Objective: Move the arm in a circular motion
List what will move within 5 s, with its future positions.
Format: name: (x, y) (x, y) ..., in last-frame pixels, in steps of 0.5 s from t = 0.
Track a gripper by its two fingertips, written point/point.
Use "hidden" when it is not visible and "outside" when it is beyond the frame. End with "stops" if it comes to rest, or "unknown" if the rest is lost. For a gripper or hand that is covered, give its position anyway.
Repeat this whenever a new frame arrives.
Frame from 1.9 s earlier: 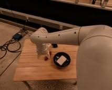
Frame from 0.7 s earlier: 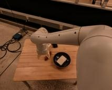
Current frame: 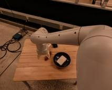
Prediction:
robot's right gripper: (39, 59)/(50, 58) (39, 59)/(50, 58) (39, 59)/(50, 58) (39, 59)/(50, 58) (39, 59)/(50, 58) (39, 59)/(50, 58) (39, 59)/(50, 58) (40, 60)/(51, 59) (48, 56)/(58, 57) (55, 49)/(65, 50) (50, 45)/(60, 45)

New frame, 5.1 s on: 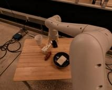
robot's right gripper: (49, 45)/(59, 44) (39, 47)/(49, 45) (31, 55)/(41, 51) (34, 61)/(45, 57) (45, 60)/(57, 58) (56, 54)/(67, 54) (59, 45)/(69, 45) (52, 41)/(62, 40) (42, 43)/(52, 40) (32, 51)/(41, 46) (31, 61)/(41, 56)

